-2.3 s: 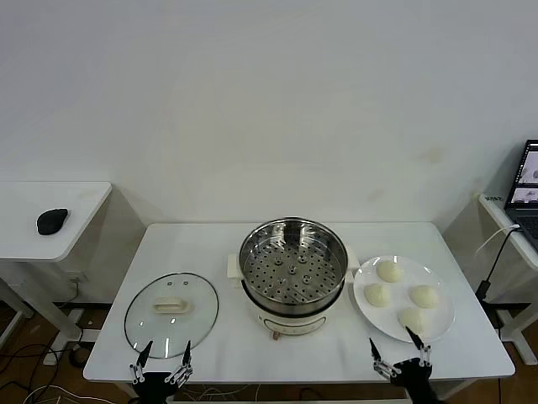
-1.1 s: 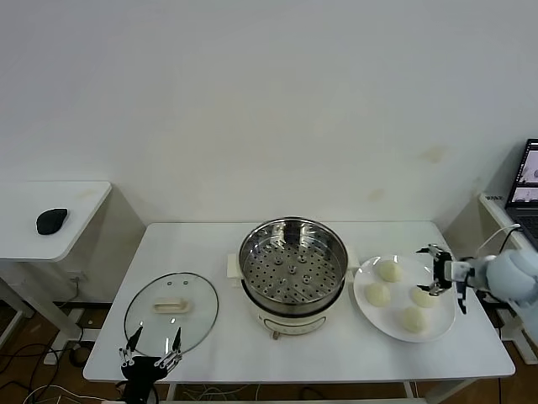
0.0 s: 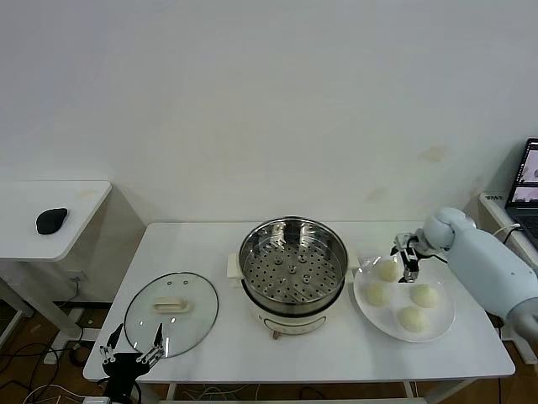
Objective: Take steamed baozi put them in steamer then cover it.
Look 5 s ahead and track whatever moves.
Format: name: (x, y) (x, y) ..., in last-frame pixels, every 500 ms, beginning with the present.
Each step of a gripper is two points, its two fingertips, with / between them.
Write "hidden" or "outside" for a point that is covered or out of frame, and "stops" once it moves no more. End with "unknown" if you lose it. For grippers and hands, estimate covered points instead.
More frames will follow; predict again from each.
white baozi: (388, 271) (388, 271) (391, 267) (374, 260) (341, 251) (309, 242) (291, 241) (286, 244) stops
robot's left gripper: (123, 326)/(162, 326) (122, 326)/(161, 326) (120, 325)/(160, 324) (123, 324)/(162, 324) (127, 323)/(165, 323) (122, 320)/(160, 319) (118, 319)/(157, 318) (115, 320)/(154, 318) (114, 315)/(153, 314) stops
robot's right gripper: (395, 258)/(401, 284) (391, 263)/(396, 285) (395, 263)/(399, 281) (398, 232)/(403, 252) (346, 198)/(354, 220) (298, 227)/(313, 244) (284, 242)/(302, 253) (276, 239)/(301, 250) (301, 221)/(325, 243) (378, 229)/(391, 261) (406, 270)/(416, 302)

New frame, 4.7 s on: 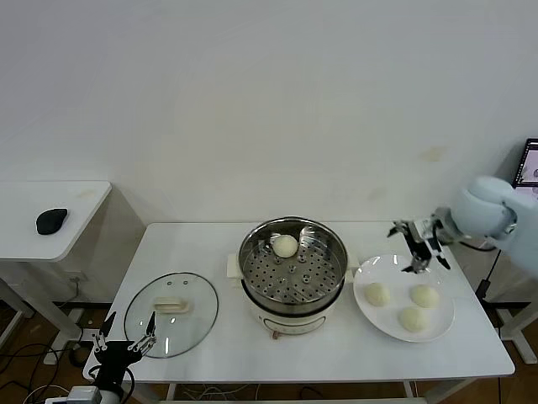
white baozi: (377, 295) (377, 295) (377, 295) (377, 295) (376, 293) (384, 265) (368, 248) (316, 247) (279, 256) (265, 264) (263, 266)
robot's right gripper: (397, 245)/(408, 278) (405, 278)/(416, 309) (390, 283)/(400, 312) (377, 281)/(386, 309) (377, 285)/(384, 306) (391, 268)/(397, 288) (367, 224)/(373, 247) (309, 231)/(313, 255) (278, 250)/(279, 273) (266, 256)/(266, 279) (287, 240)/(292, 271)

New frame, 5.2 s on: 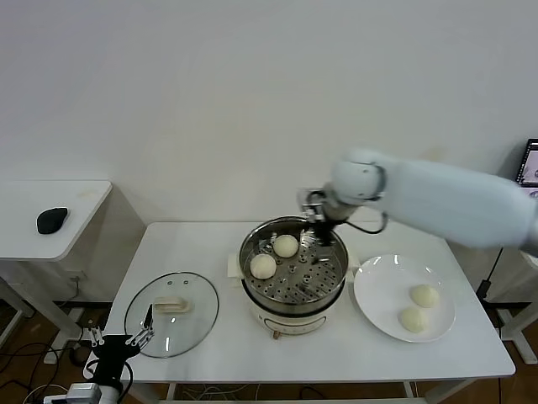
white baozi: (413, 319) (413, 319) (413, 319) (413, 319) (413, 319) (413, 309) (413, 284) (360, 258) (313, 243) (293, 272) (292, 288)
robot's left gripper: (112, 306)/(152, 306) (114, 307)/(154, 308) (113, 307)/(152, 308) (109, 309)/(149, 310) (108, 310)/(148, 310) (107, 310)/(146, 310) (105, 308)/(145, 308) (103, 306)/(143, 306) (97, 306)/(138, 305) stops
robot's right gripper: (315, 236)/(323, 267) (389, 254)/(401, 287) (423, 285)/(435, 318) (418, 298)/(429, 329) (413, 307)/(423, 337) (413, 310)/(420, 331) (413, 274)/(418, 295) (365, 217)/(372, 239) (305, 238)/(318, 258) (285, 269)/(304, 283) (283, 287)/(307, 297)

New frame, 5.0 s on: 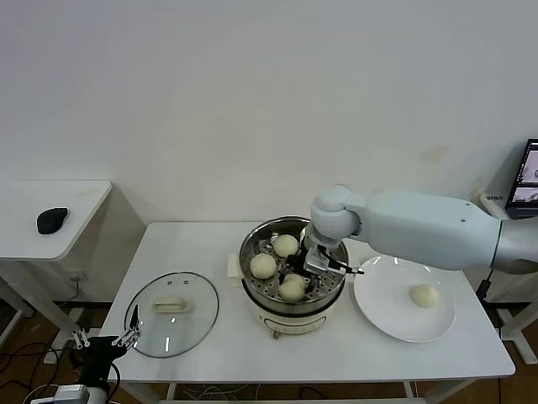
white baozi: (425, 295) (425, 295) (425, 295) (425, 295) (425, 295) (425, 295) (426, 287) (429, 276) (412, 267) (367, 261) (321, 255)
robot's left gripper: (96, 309)/(137, 307) (95, 307)/(136, 306) (100, 302)/(141, 303) (106, 303)/(146, 304) (103, 306)/(144, 306) (101, 307)/(141, 307) (101, 308)/(141, 308) (100, 308)/(141, 308) (108, 305)/(147, 305) stops
robot's right gripper: (283, 287)/(307, 297) (288, 259)/(317, 277) (356, 228)/(369, 259) (417, 255)/(428, 287) (436, 276)/(446, 306) (430, 282)/(438, 311) (423, 285)/(429, 308) (426, 283)/(431, 300) (418, 244)/(422, 263) (351, 225)/(354, 245) (315, 244)/(316, 264)

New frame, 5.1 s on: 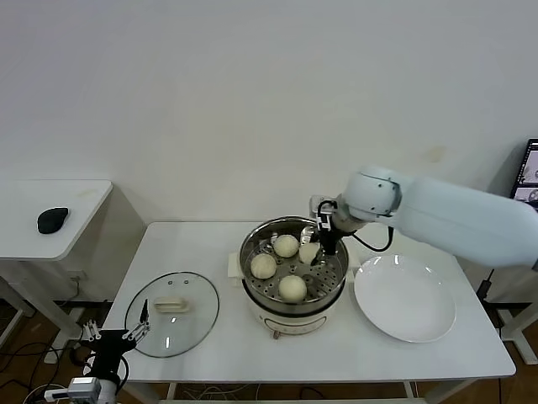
white baozi: (312, 253) (313, 259) (313, 265) stops
robot's left gripper: (107, 302)/(148, 302) (107, 302)/(147, 302) (108, 302)/(148, 302) (110, 301)/(150, 301) (118, 296)/(158, 295) (113, 291)/(154, 295) (131, 303)/(156, 320) (153, 301)/(165, 320) (159, 288)/(167, 307) (165, 278)/(172, 298) (169, 280)/(172, 292)
robot's right gripper: (315, 247)/(315, 266) (317, 256)/(317, 276) (316, 242)/(315, 272) (321, 222)/(313, 253) (338, 205)/(314, 231) (419, 234)/(382, 244) (506, 286)/(461, 281) outside/(489, 304) outside/(491, 312) outside/(490, 318) (533, 332)/(485, 320)

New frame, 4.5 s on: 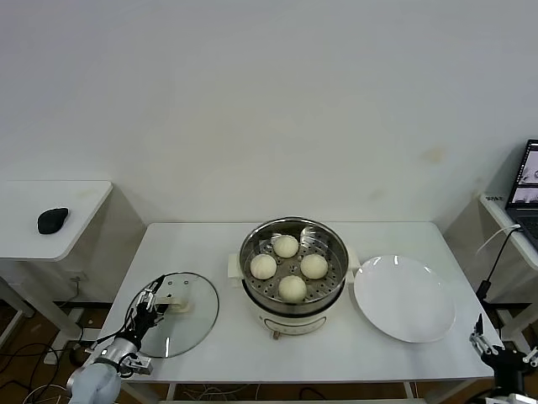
glass lid with cream handle: (171, 315) (172, 312) (167, 313) (158, 286) (162, 264) (217, 258) (272, 251) (290, 255) (295, 259) stops
robot's left gripper: (165, 278)/(172, 298) (169, 280)/(172, 292) (169, 286)/(169, 288) (146, 271)/(147, 273) (152, 232)/(153, 234) (215, 218)/(216, 220) (273, 218)/(273, 220) (298, 225)/(298, 227) (298, 227)/(297, 229) (297, 228)/(297, 230) (294, 221)/(294, 236)
robot's right gripper: outside/(490, 318) (533, 332)/(485, 320) (529, 331)/(481, 319) (516, 324)/(469, 316) (499, 321)/(453, 316) (487, 322)/(442, 318) (480, 324)/(437, 321) (478, 325)/(435, 323) (476, 326)/(434, 324) (474, 327)/(432, 325) (471, 327)/(429, 325)

